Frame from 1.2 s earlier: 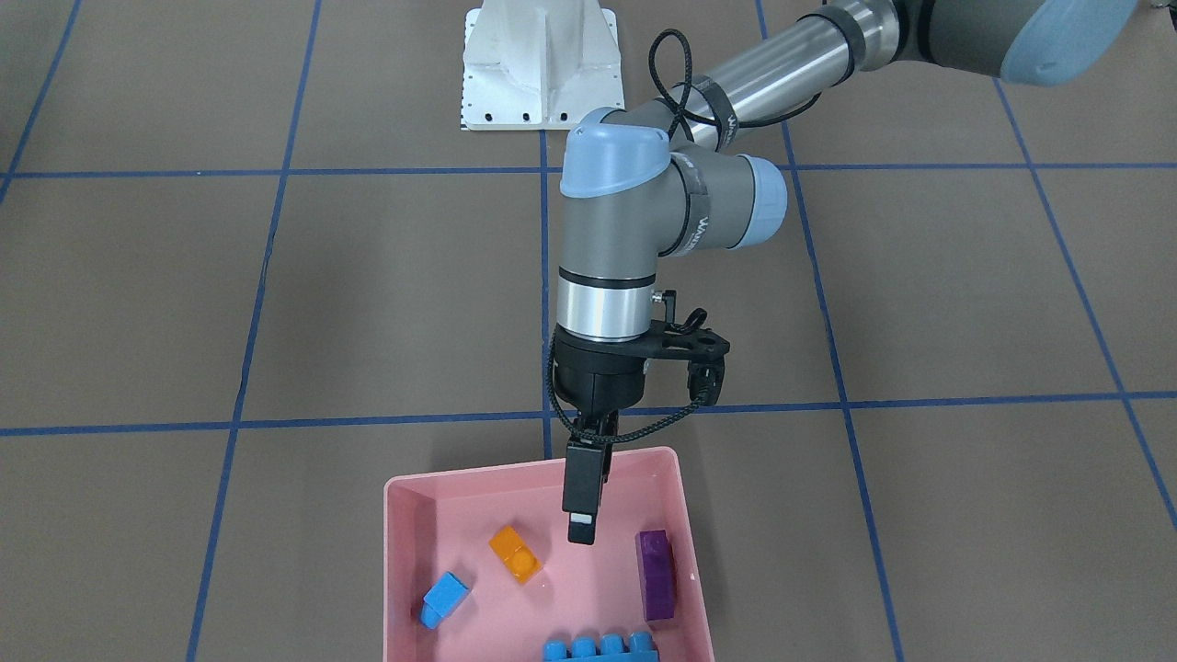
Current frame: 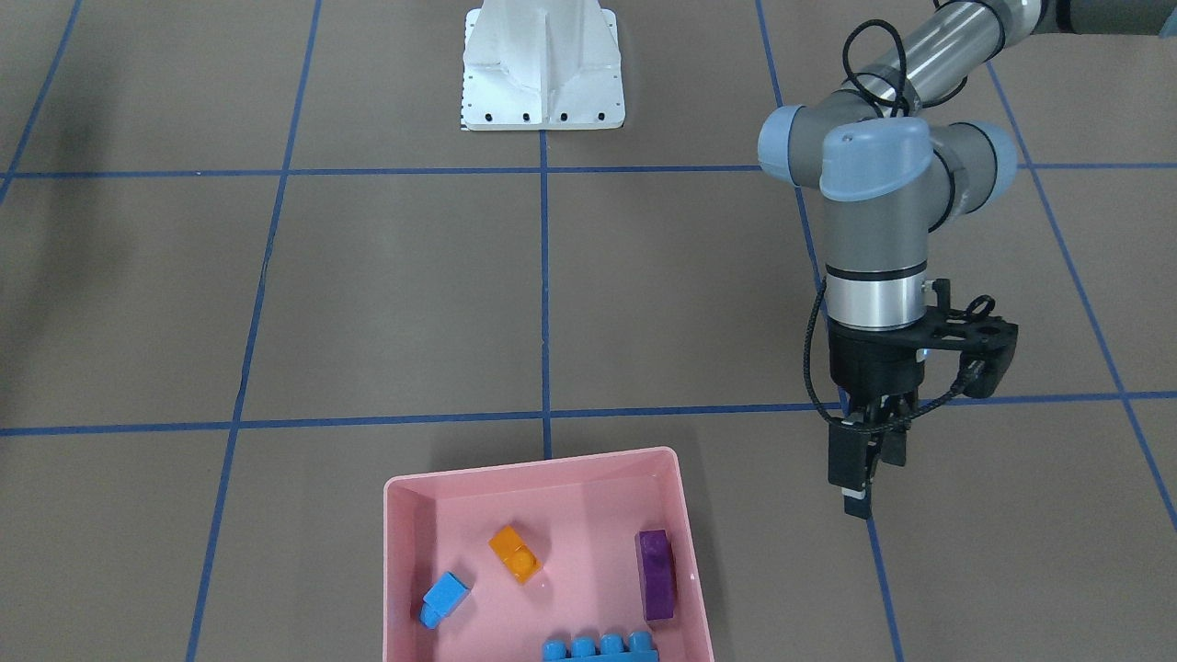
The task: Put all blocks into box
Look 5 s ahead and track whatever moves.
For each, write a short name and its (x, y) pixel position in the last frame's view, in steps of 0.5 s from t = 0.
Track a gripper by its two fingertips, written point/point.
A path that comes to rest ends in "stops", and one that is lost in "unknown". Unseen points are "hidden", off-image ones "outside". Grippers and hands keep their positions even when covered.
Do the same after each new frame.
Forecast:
green block: hidden hidden (40, 421) (143, 458) (296, 512) (448, 567) (490, 578) stops
orange block: (515, 553) (515, 553) (515, 553) (519, 550) (524, 545) (530, 540) stops
robot's left gripper: (927, 464)/(891, 512) (1057, 450)/(1002, 493) (1142, 409)/(1065, 434) outside/(1097, 373) outside/(1109, 339) outside/(1106, 332) outside/(1112, 318) outside/(1151, 284) outside/(1172, 236) outside outside
robot's right gripper: outside outside (28, 405)/outside (302, 488)/(255, 498) (472, 567)/(434, 579) (521, 559)/(470, 574) (526, 534)/(430, 558) (358, 460)/(246, 485) (118, 408)/(0, 437) (1, 388)/outside outside

